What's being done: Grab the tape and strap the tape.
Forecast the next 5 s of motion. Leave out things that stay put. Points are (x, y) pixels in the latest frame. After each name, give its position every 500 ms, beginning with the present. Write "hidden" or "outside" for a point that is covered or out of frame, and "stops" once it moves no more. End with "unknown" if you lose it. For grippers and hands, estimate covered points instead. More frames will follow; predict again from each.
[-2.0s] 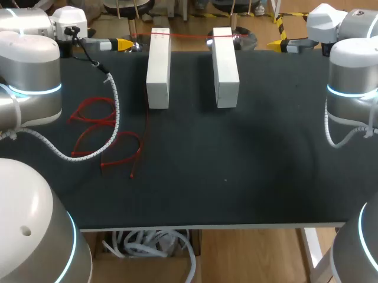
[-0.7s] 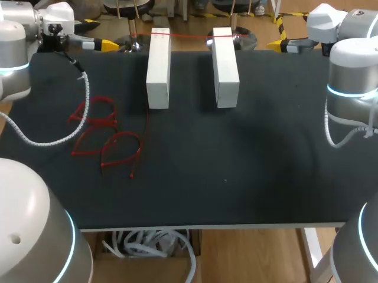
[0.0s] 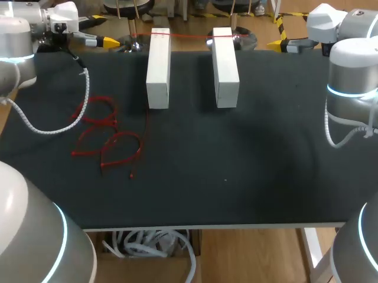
red zip tie: (190, 36) (190, 36) (190, 36) (190, 36) (190, 36) (191, 35) (192, 36) (195, 39) (198, 42) (201, 40) (204, 37)
robot's left gripper: (112, 30) (117, 27) (123, 28) (128, 30) (132, 33) (133, 35) (136, 34) (139, 27) (143, 23) (144, 28) (143, 27)

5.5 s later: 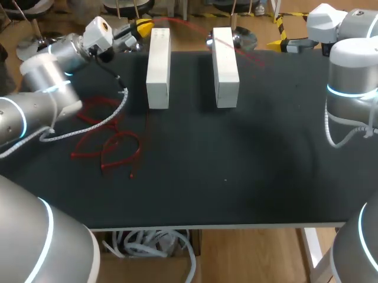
red zip tie: (208, 34) (216, 36) (224, 39) (235, 38) (232, 30) stops
looped red zip tie: (119, 150) (119, 151) (119, 151) (114, 159) (123, 177) stops
looped red zip tie: (95, 141) (96, 142) (96, 143) (103, 155) (113, 172) stops
robot's left gripper: (148, 23) (158, 20) (161, 27) (168, 30) (165, 22) stops
robot's right gripper: (287, 31) (287, 31) (287, 31) (287, 31) (287, 31) (287, 31) (286, 30) (303, 16) (320, 19) (316, 39) (294, 56)

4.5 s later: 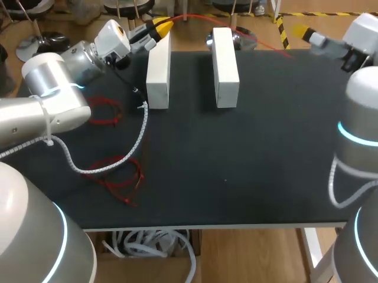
robot's right gripper: (316, 39) (294, 56) (290, 56) (278, 61) (274, 47) (266, 49) (258, 50) (259, 42) (257, 40) (255, 27) (265, 28)

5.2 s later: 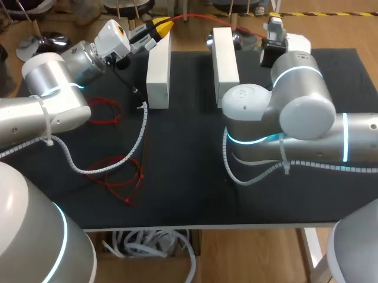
red zip tie: (236, 26) (237, 26) (237, 25) (238, 25) (238, 25) (238, 25) (237, 27) (235, 28) (234, 31) (233, 34) (233, 38)
robot's right gripper: (269, 29) (276, 30) (279, 29) (281, 30) (282, 32) (282, 33) (282, 32) (277, 30) (275, 32) (276, 29) (275, 26)

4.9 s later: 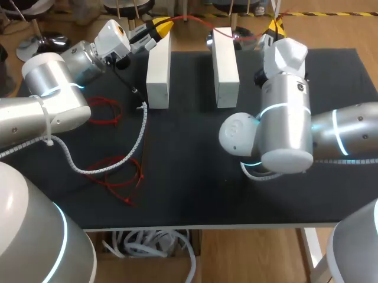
red zip tie: (233, 38) (233, 40) (235, 45) (236, 48) (237, 51) (237, 53) (237, 53) (237, 53) (236, 51) (232, 52) (232, 51)
robot's right gripper: (274, 26) (272, 26) (271, 27) (271, 27) (271, 27) (271, 27) (271, 27) (271, 27) (268, 21) (260, 17) (262, 13)

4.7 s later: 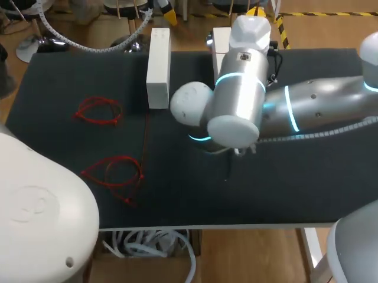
red zip tie: (231, 51) (233, 51) (235, 50) (237, 50) (237, 50) (233, 53) (228, 52) (227, 46) (228, 45) (226, 41) (227, 40)
robot's right gripper: (258, 12) (264, 17) (267, 17) (268, 16) (268, 15) (256, 16) (244, 12) outside (244, 6) outside outside

